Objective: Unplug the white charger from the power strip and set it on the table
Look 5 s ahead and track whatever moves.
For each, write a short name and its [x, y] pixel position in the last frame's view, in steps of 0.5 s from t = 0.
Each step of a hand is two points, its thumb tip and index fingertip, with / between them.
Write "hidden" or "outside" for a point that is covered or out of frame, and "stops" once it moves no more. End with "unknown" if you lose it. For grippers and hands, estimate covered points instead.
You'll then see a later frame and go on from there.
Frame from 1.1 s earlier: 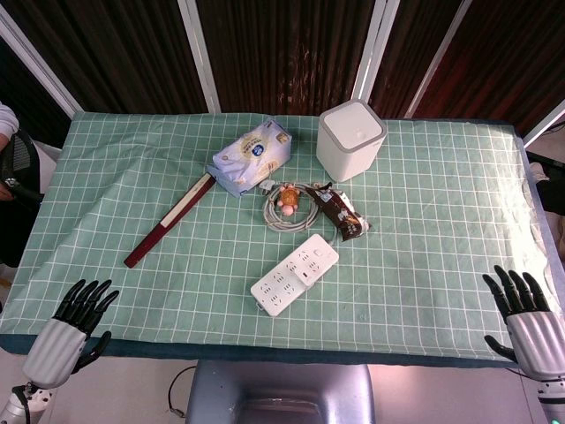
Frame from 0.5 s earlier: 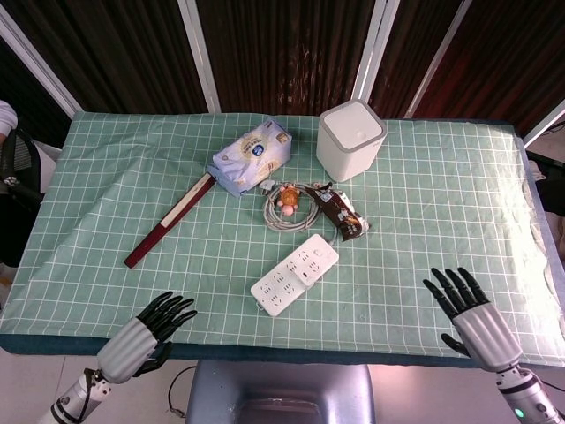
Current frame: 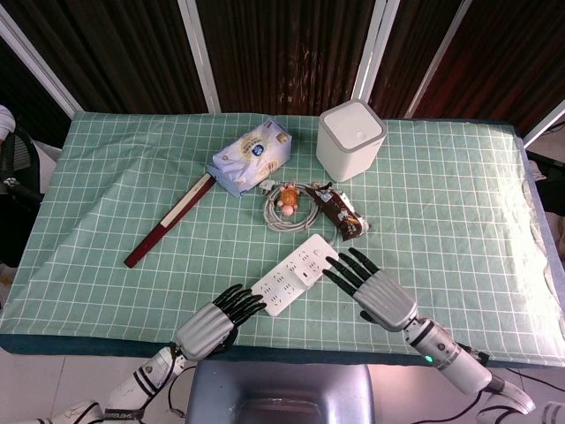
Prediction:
left robot hand: [237, 329]/[266, 305] [249, 316]/[275, 293] [252, 317]/[276, 294] [253, 320]/[278, 298] stops
right robot hand: [361, 313]/[323, 270] [333, 304]/[293, 265] [320, 300]/[282, 264] [313, 296]/[277, 263] [308, 292]/[275, 262] [305, 290]/[279, 269] [304, 288]/[282, 273] stops

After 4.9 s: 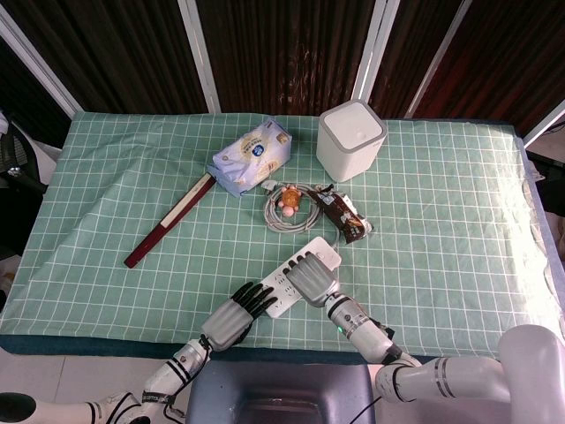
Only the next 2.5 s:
left robot hand: [252, 322]/[277, 299] [252, 321]/[277, 298] [252, 321]/[275, 299] [244, 312]/[268, 288] [236, 307]/[261, 282] [233, 307]/[258, 282]
right robot hand: [303, 286]/[283, 270] [306, 290]/[286, 275] [313, 287]/[292, 271] [360, 285]/[343, 269] [390, 291]/[375, 271] [389, 294]/[369, 267]

